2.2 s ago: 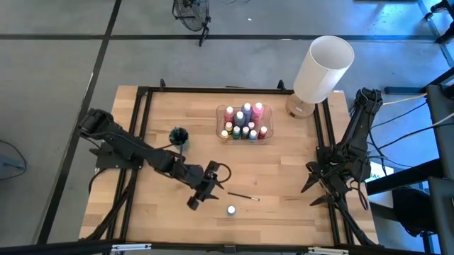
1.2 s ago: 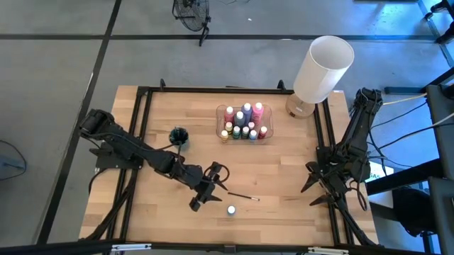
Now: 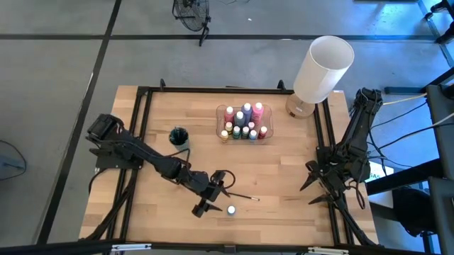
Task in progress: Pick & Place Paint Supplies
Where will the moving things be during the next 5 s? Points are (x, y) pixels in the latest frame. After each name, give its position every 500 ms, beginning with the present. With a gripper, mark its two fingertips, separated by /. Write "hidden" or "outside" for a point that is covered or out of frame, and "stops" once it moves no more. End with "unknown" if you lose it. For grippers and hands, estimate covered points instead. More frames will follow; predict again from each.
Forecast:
robot's left gripper: (230, 197)/(223, 209) (232, 198)/(225, 211) (233, 195)/(228, 208) (230, 201)/(224, 214) (233, 202)/(228, 215) stops

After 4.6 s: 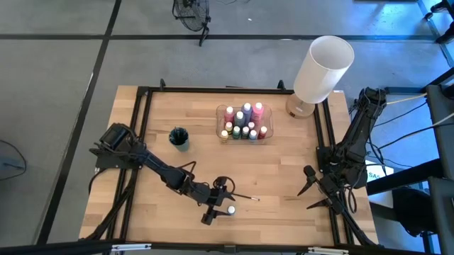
robot's left gripper: (235, 202)/(231, 215) (236, 202)/(231, 216) (235, 203)/(231, 216) (235, 201)/(231, 215) (234, 202)/(230, 216) (236, 204)/(232, 217) (237, 204)/(233, 218) (237, 204)/(233, 218) (235, 205)/(231, 218) (231, 202)/(227, 216) (224, 197)/(220, 212)

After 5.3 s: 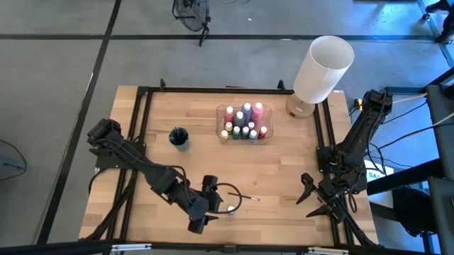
robot's left gripper: (223, 201)/(219, 216) (226, 197)/(221, 212) (224, 193)/(219, 207) (233, 201)/(227, 217) (235, 206)/(230, 222) (232, 206)/(228, 222) (231, 202)/(227, 218) (230, 203)/(227, 219) (231, 208)/(226, 222) stops
robot's right gripper: (306, 217)/(297, 204) (306, 216)/(296, 203) (300, 208)/(293, 194) (293, 196)/(289, 182) (296, 206)/(289, 193) (295, 206)/(288, 192) (293, 204)/(287, 190) (296, 209)/(288, 196) (296, 209)/(288, 196) (292, 203)/(286, 190) (292, 203)/(286, 190)

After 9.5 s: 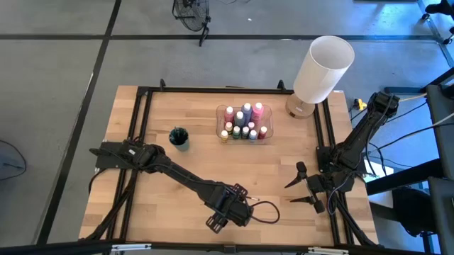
robot's left gripper: (236, 206)/(227, 217) (236, 206)/(227, 217) (235, 205)/(227, 216) (236, 204)/(228, 214) (236, 204)/(228, 214) (234, 206)/(230, 212) (234, 207)/(230, 211) (229, 188)/(226, 193) (227, 147)/(226, 153) (223, 116)/(223, 122) (221, 112)/(222, 117)

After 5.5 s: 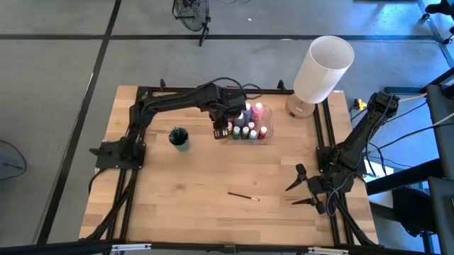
robot's left gripper: (221, 119)/(222, 124) (223, 118)/(224, 123) (224, 117)/(225, 122) (224, 120)/(225, 125) (224, 120)/(225, 125) (221, 129)/(221, 133) (220, 128)/(221, 133) (220, 129)/(221, 134) (220, 132)/(222, 138) stops

